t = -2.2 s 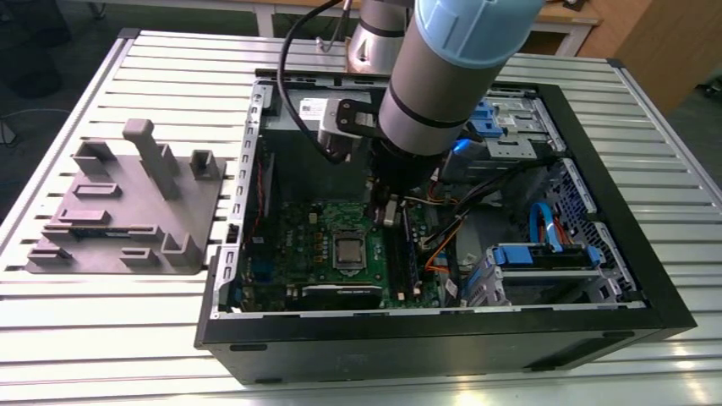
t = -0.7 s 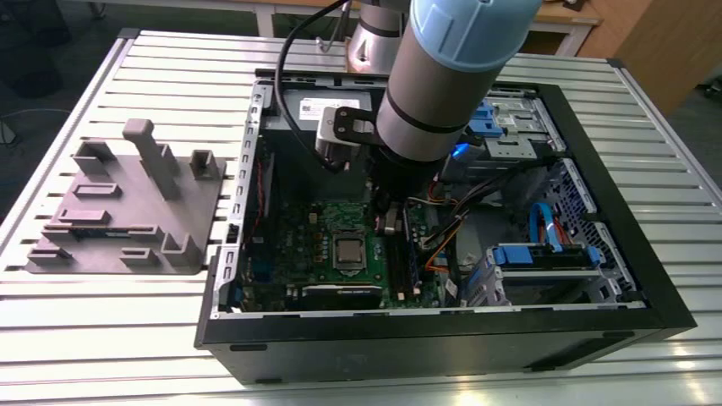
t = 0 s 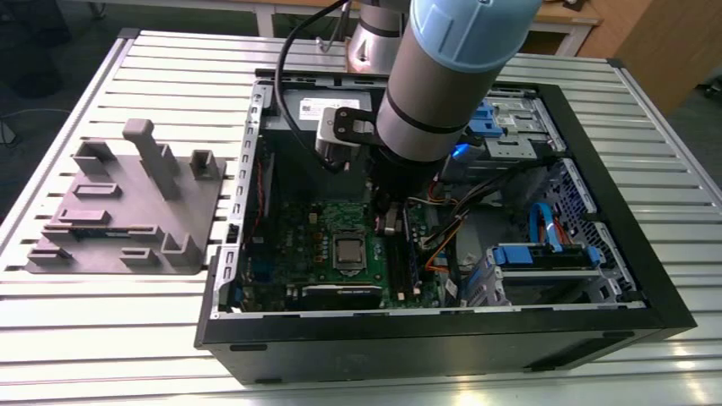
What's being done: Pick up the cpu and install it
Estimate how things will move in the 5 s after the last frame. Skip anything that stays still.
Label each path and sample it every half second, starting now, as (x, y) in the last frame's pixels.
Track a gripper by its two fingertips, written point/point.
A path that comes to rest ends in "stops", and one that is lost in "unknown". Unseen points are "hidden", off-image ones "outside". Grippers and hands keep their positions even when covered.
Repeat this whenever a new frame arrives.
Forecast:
gripper: (377, 224)/(377, 224) (378, 228)/(378, 228) (378, 231)/(378, 231) (378, 237)/(378, 237) (378, 240)/(378, 240) (377, 243)/(377, 243) (377, 244)/(377, 244) (377, 246)/(377, 246) (377, 250)/(377, 250) (377, 253)/(377, 253) (377, 256)/(377, 256)

